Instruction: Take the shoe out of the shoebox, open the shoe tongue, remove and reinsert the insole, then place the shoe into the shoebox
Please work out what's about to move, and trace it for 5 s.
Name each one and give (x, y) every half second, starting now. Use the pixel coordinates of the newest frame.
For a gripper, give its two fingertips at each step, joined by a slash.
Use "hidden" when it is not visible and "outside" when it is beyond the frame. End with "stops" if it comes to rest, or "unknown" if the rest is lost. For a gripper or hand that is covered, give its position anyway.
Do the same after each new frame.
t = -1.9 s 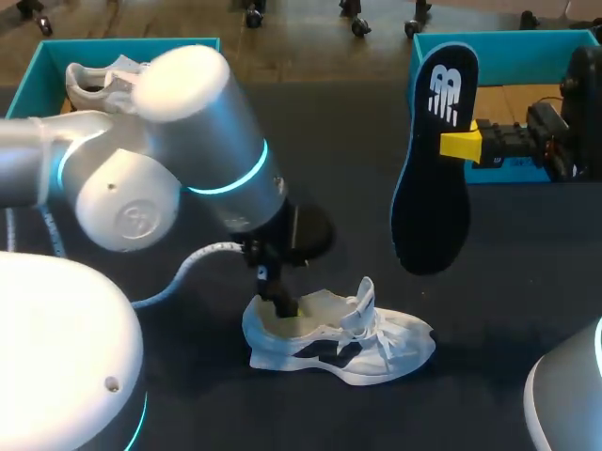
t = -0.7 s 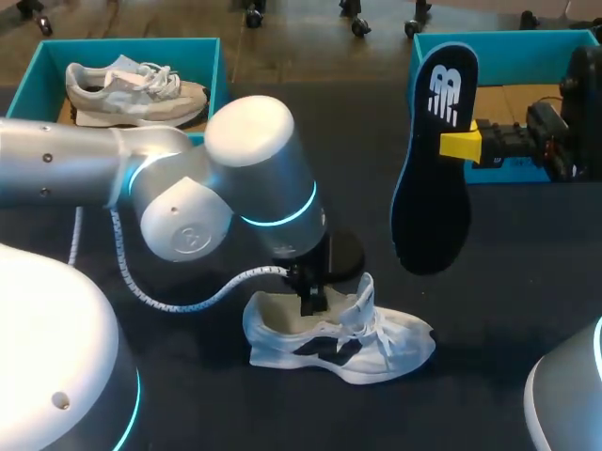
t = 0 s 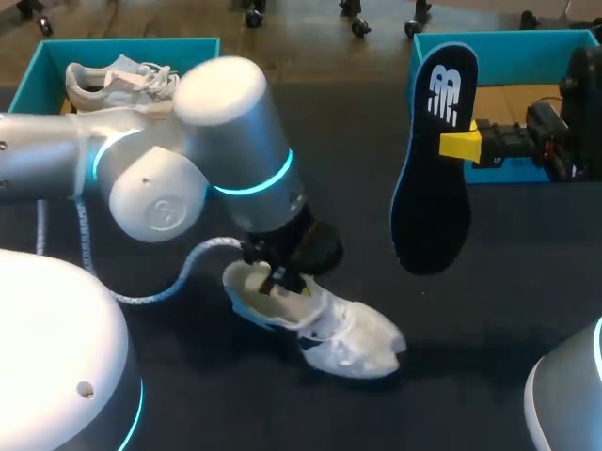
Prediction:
white sneaker: (318, 323) (289, 321) (275, 326) (282, 339) (298, 356) (314, 355) stops
robot's left gripper: (307, 292)/(306, 294) (291, 279)/(289, 281) (288, 296)/(285, 297) (304, 309)/(302, 310) (315, 321)/(312, 321) (330, 328)/(327, 328) (354, 316)/(332, 319) (369, 247)/(318, 270) (339, 200)/(295, 235) (335, 165)/(301, 201) (317, 157)/(303, 194)
robot's right gripper: (440, 145)/(440, 144) (440, 145)/(440, 144) (440, 145)/(440, 144) (440, 145)/(440, 144) (440, 145)/(440, 144) (440, 145)/(440, 144) (440, 145)/(440, 144) (440, 145)/(440, 144) (440, 145)/(440, 144) (440, 145)/(440, 144) (449, 135)/(449, 135)

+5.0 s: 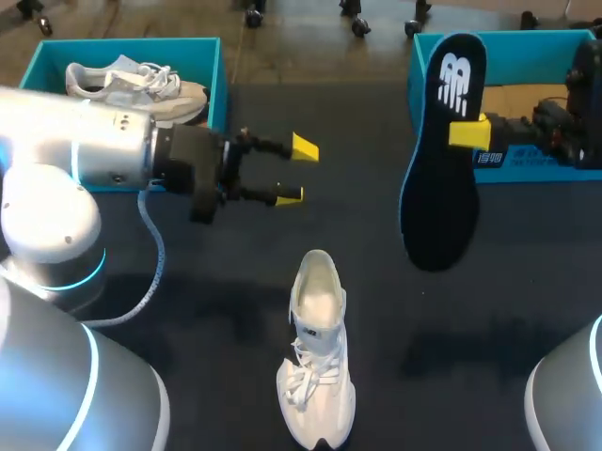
black and blue insole: (444, 153) (435, 126) (423, 125) (413, 122) (398, 130) (386, 132) (374, 134) stops
robot's left gripper: (317, 157)/(303, 194) (302, 137)/(308, 176) (303, 136)/(309, 176) (302, 136)/(309, 176) (302, 136)/(309, 176) (304, 133)/(310, 173) (327, 120)/(330, 158) (348, 120)/(347, 157) (356, 122)/(354, 150) (362, 125)/(360, 143) (369, 128)/(368, 135)
robot's right gripper: (449, 135)/(449, 135) (439, 103)/(439, 103) (426, 99)/(426, 99) (407, 93)/(407, 93) (399, 98)/(399, 99) (384, 98)/(384, 99) (371, 104)/(371, 104) stops

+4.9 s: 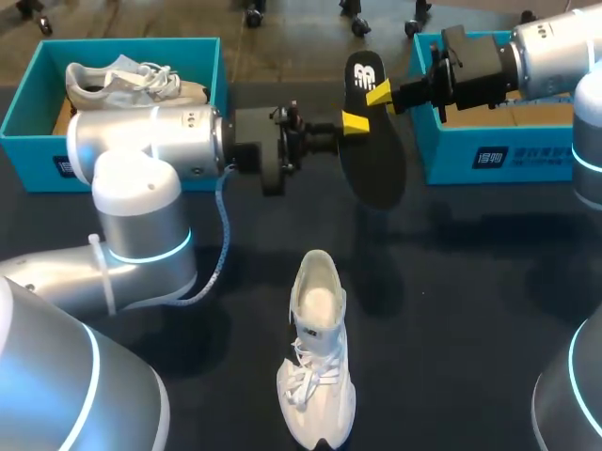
black and blue insole: (371, 133) (373, 132) (359, 139) (326, 155) (315, 159) (307, 141) (299, 123) (302, 124) (308, 126) stops
robot's left gripper: (368, 126)/(367, 137) (372, 131)/(371, 133) (361, 136)/(360, 139) (322, 148)/(321, 151) (317, 153)/(316, 157) (300, 136)/(300, 140) (299, 124)/(299, 128) (299, 126)/(299, 129) (307, 128)/(307, 130) (304, 121)/(304, 122) (308, 116)/(309, 115)
robot's right gripper: (367, 103)/(367, 104) (368, 103)/(368, 104) (371, 91)/(377, 115) (387, 92)/(395, 132) stops

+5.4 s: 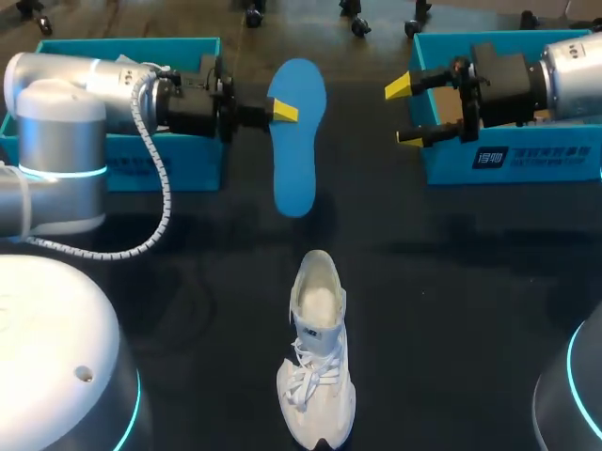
robot's right gripper: (386, 97)/(397, 136) (373, 80)/(398, 117) (351, 53)/(393, 89) (326, 45)/(381, 73) (297, 49)/(359, 66) (285, 57)/(348, 66) (278, 59)/(341, 73) (318, 58)/(376, 80) (350, 67)/(395, 97) (365, 83)/(393, 119) (376, 88)/(384, 130)

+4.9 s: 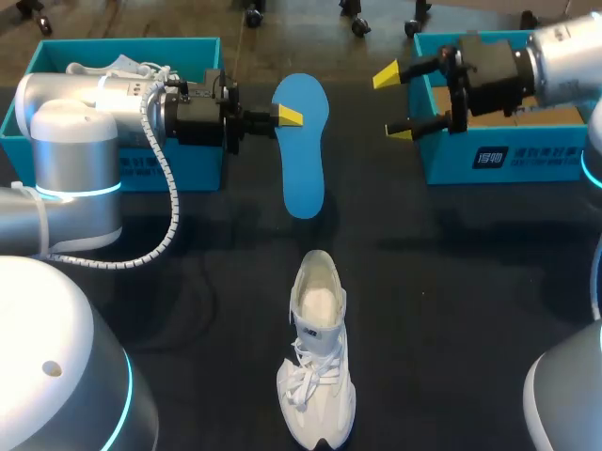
black and blue insole: (302, 145) (302, 143) (297, 125) (290, 98) (289, 97) (288, 109) (287, 121) (294, 126) (306, 126) (316, 127) (320, 132)
robot's left gripper: (301, 123)/(301, 120) (301, 123)/(301, 120) (297, 102)/(297, 101) (285, 93)/(285, 92) (286, 100)/(287, 102) (282, 111)/(282, 114) (286, 122)/(286, 126) (286, 128)/(286, 131) (300, 126)/(300, 128) (316, 131)/(315, 133) (320, 133)/(320, 135)
robot's right gripper: (374, 87)/(386, 129) (368, 95)/(374, 138) (366, 107)/(366, 149) (365, 106)/(366, 148) (366, 106)/(366, 148) (365, 106)/(366, 148) (365, 106)/(366, 148) (365, 106)/(366, 148) (359, 111)/(361, 152) (337, 130)/(340, 166) (327, 138)/(330, 168)

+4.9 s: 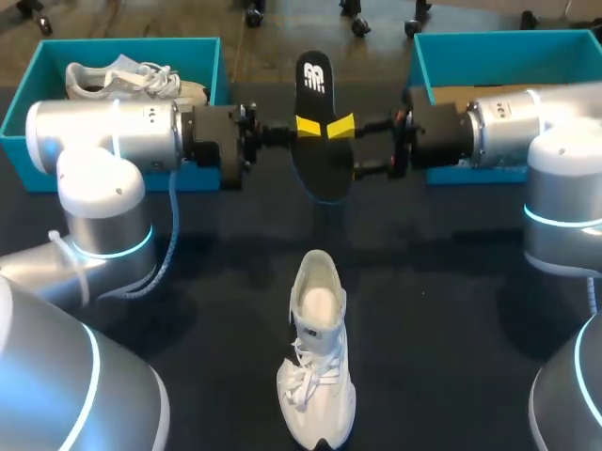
black and blue insole: (320, 131) (321, 137) (322, 138) (324, 140) (332, 140) (341, 137) (342, 145) (343, 154) (341, 161) (338, 167) (326, 184)
robot's left gripper: (319, 131)/(318, 133) (319, 137)/(318, 139) (320, 139)/(319, 141) (321, 139)/(321, 141) (307, 142)/(303, 164) (290, 130)/(276, 173) (285, 123)/(267, 175) (292, 129)/(274, 182) (281, 153)/(268, 198) (287, 184)/(274, 223) (280, 210)/(264, 251)
robot's right gripper: (328, 135)/(331, 167) (324, 149)/(326, 165) (323, 156)/(324, 165) (324, 160)/(324, 162) (334, 160)/(334, 161) (345, 158)/(345, 159) (345, 174)/(345, 175) (344, 177)/(344, 177) (344, 192)/(344, 192) (339, 197)/(339, 197) (320, 218)/(320, 218)

